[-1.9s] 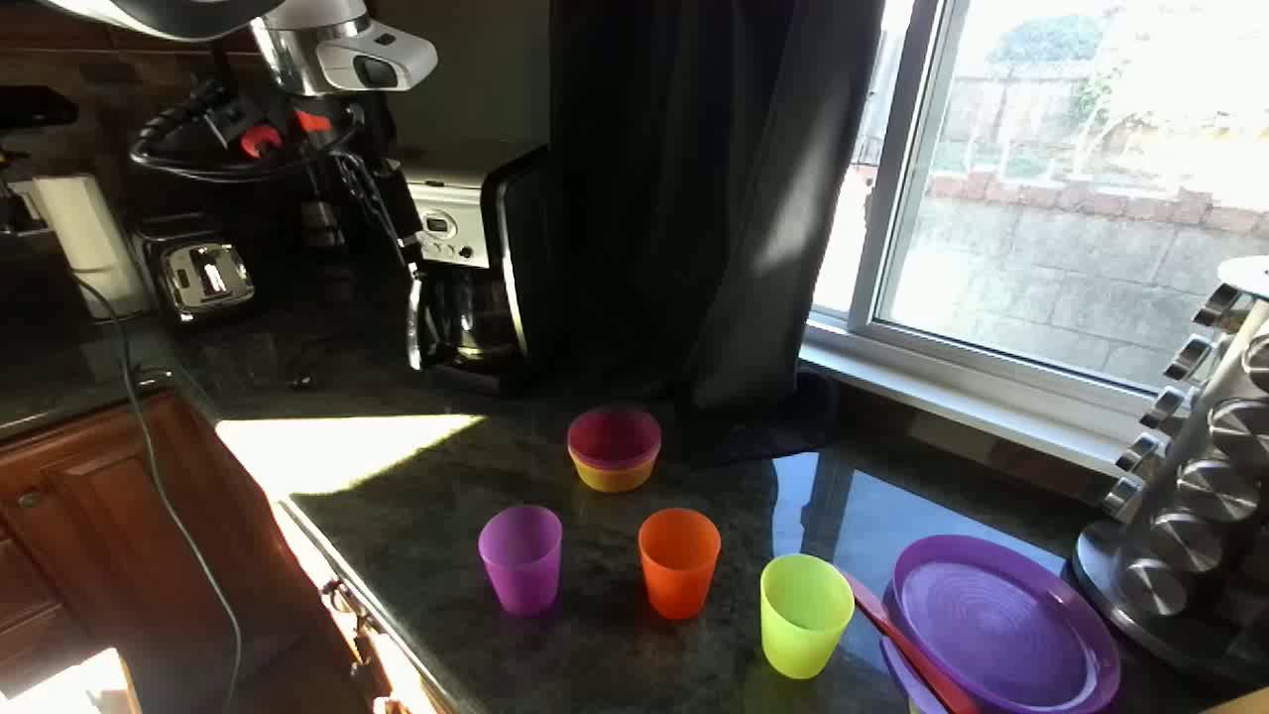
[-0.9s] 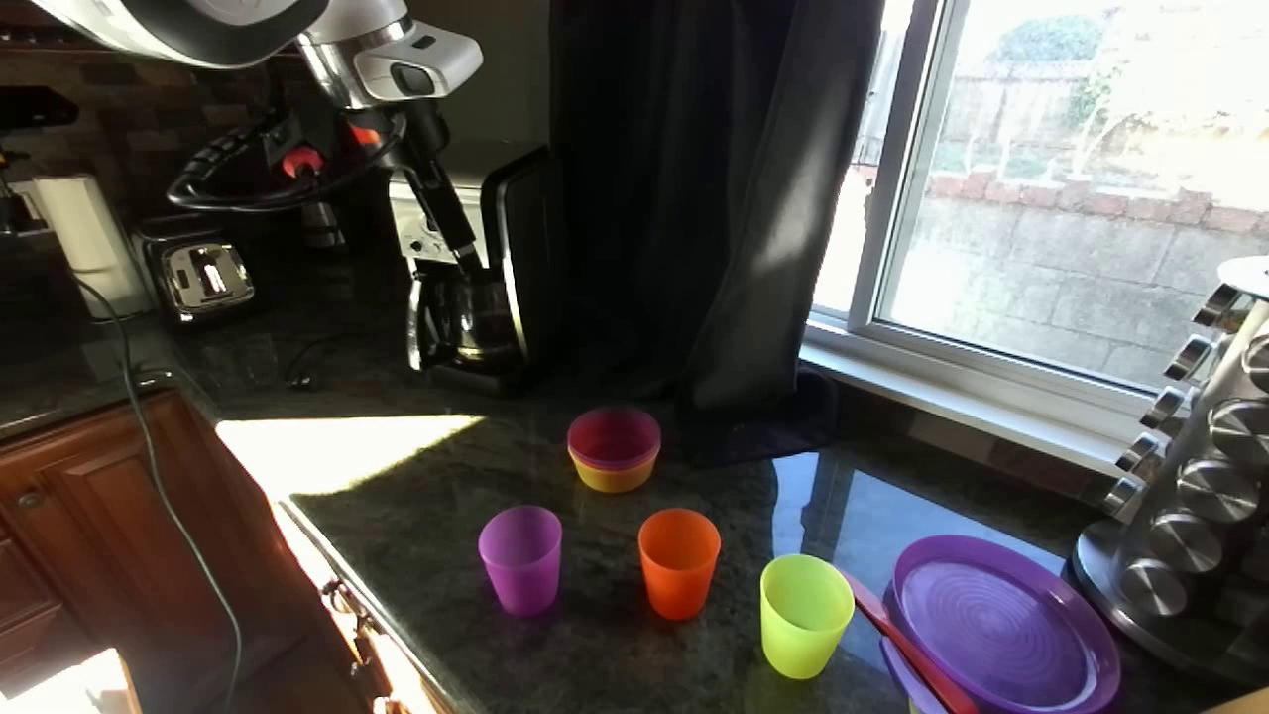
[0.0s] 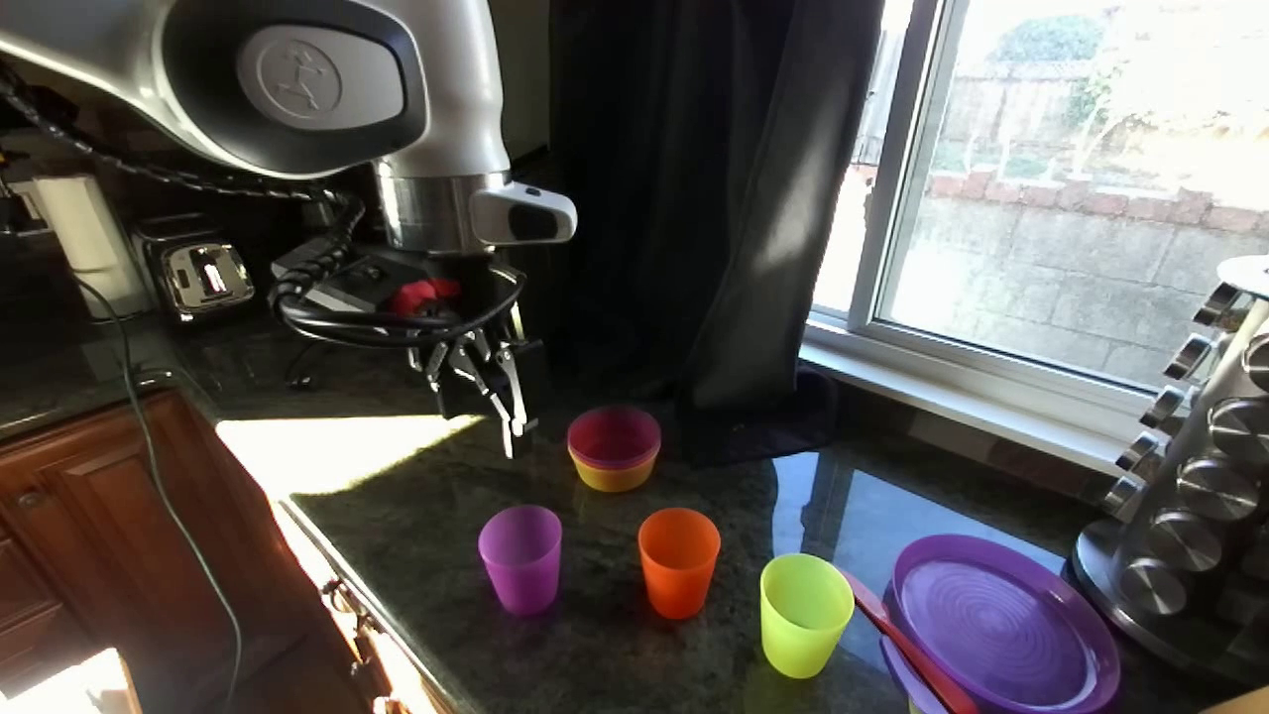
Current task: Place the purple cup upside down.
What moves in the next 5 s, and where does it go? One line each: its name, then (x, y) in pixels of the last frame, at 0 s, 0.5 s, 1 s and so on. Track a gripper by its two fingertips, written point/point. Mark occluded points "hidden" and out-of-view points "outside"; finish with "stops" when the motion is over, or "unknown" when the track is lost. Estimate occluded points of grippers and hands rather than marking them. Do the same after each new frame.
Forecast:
purple plastic cup: (521, 559) (521, 559) (521, 559) (521, 559) (521, 556) (520, 552) (520, 547) (520, 540) (520, 536) (520, 533) (525, 518)
gripper: (521, 453)/(459, 420) (513, 529)/(469, 469) (532, 576)/(520, 496) (551, 577)/(571, 500) (541, 588)/(590, 527) (532, 589)/(586, 533) (529, 597)/(578, 537) (532, 592)/(577, 529) (517, 585)/(561, 522) (511, 582)/(554, 521) (519, 569)/(548, 526)

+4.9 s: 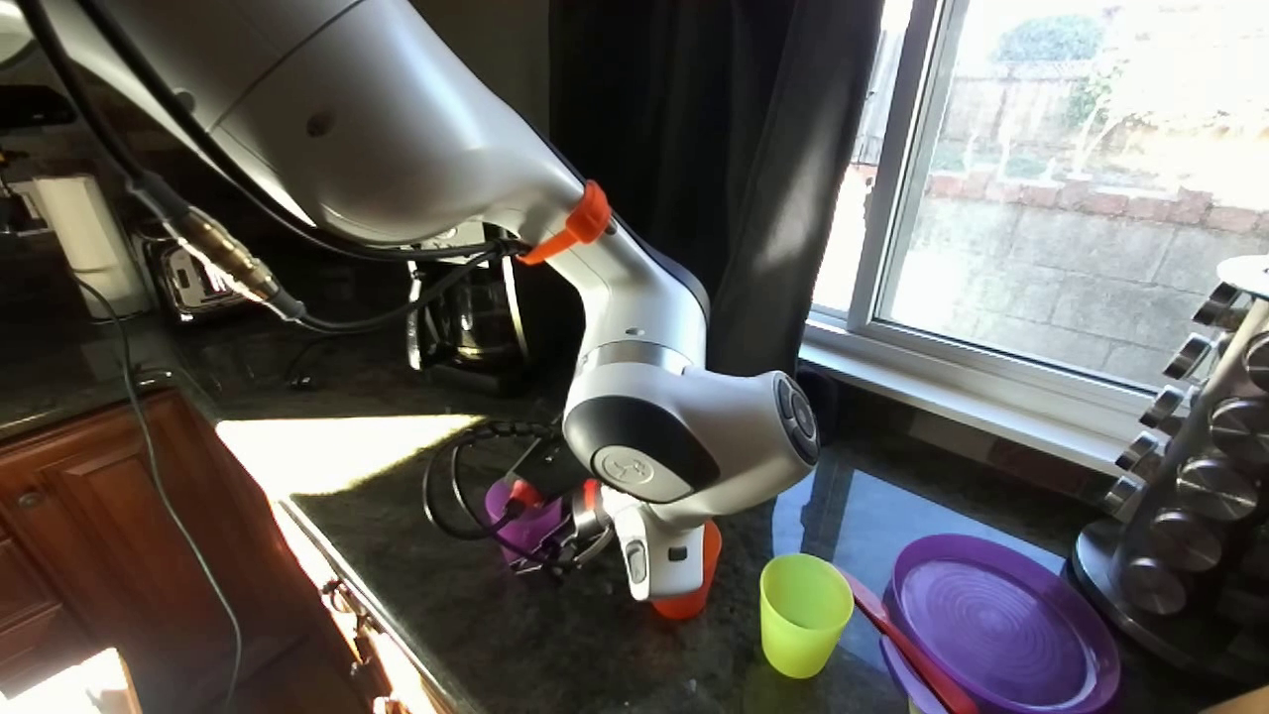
purple plastic cup: (525, 522) (524, 496) (519, 471) (513, 446) (510, 432) (511, 445) (513, 458) (518, 471) (527, 462) (544, 450) (554, 462)
gripper: (518, 570)/(547, 527) (520, 546)/(548, 504) (506, 502)/(535, 462) (496, 464)/(529, 425) (509, 469)/(549, 430) (509, 480)/(554, 441) (514, 497)/(561, 458) (520, 496)/(572, 458) (532, 472)/(579, 437) (559, 436)/(590, 405) (562, 447)/(595, 417)

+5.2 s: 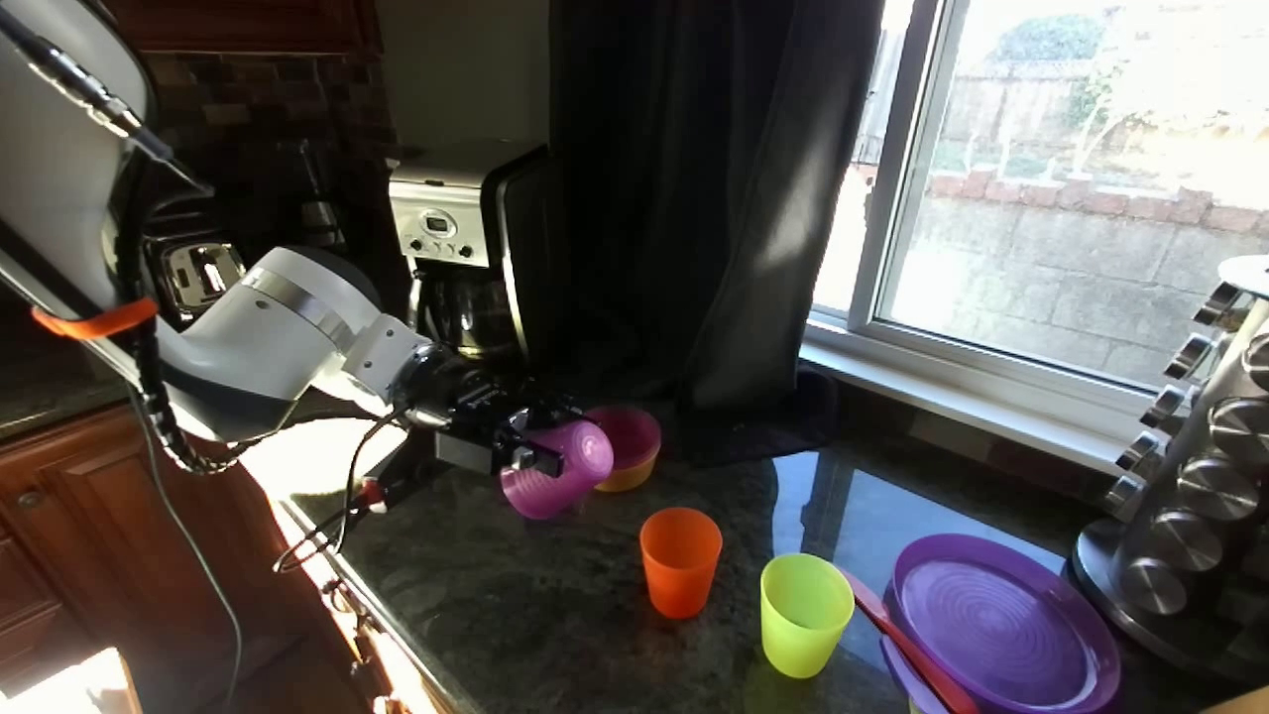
purple plastic cup: (555, 470) (557, 479) (559, 483) (564, 481) (574, 484) (586, 493) (599, 501) (605, 505) (605, 516) (576, 521) (574, 523)
gripper: (565, 459)/(597, 430) (567, 467)/(599, 439) (568, 470)/(600, 442) (567, 457)/(608, 431) (577, 477)/(614, 455) (595, 472)/(626, 450) (606, 484)/(635, 460) (613, 489)/(641, 465) (615, 487)/(643, 463) (603, 490)/(642, 457) (601, 472)/(635, 434)

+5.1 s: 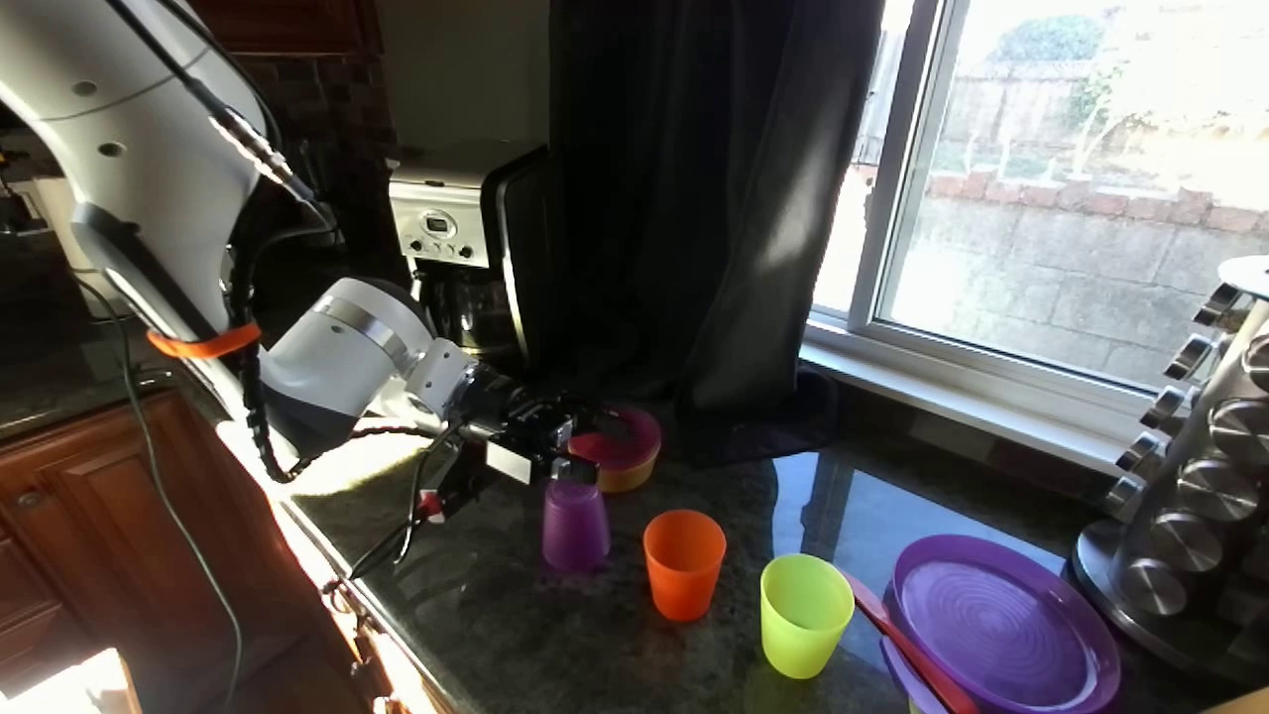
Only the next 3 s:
gripper: (600, 467)/(634, 429) (593, 439)/(617, 395) (594, 437)/(619, 388) (601, 423)/(603, 376) (587, 458)/(568, 409) (571, 456)/(546, 414) (557, 469)/(530, 423)

